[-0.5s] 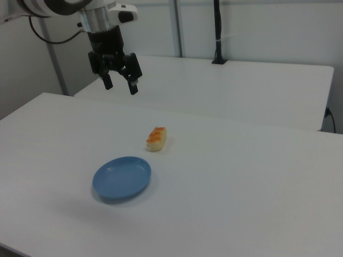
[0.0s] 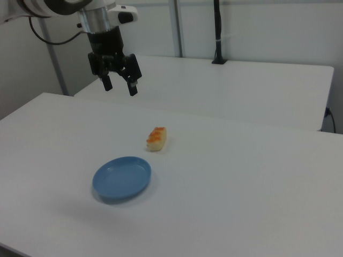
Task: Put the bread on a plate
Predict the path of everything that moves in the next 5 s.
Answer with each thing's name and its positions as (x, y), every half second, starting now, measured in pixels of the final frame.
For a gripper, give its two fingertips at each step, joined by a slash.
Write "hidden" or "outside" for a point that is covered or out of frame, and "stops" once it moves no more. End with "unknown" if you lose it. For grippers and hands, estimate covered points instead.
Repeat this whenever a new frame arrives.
gripper: (134, 94)/(111, 90) (133, 96)/(110, 93) (139, 100)/(114, 98) (138, 99)/(115, 96) (153, 105)/(132, 102) (154, 117)/(134, 114) (156, 124)/(138, 121) (163, 130)/(145, 128) (166, 137)/(148, 135) (168, 142)/(152, 142) (165, 140)/(157, 140)

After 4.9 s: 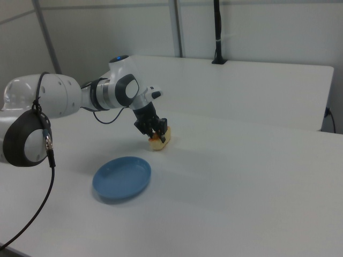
bread roll: (160, 138) (142, 138) (123, 137) (113, 143) (112, 157) (115, 177) stops
gripper: (165, 143)/(157, 143) (159, 125)/(151, 125) (131, 122)/(122, 122) (116, 153)/(107, 152) (116, 160)/(107, 159) (122, 163)/(106, 160) (125, 157)/(108, 154) (134, 103)/(116, 98) (145, 86)/(122, 81) (142, 85)/(119, 79) (141, 90)/(117, 85)

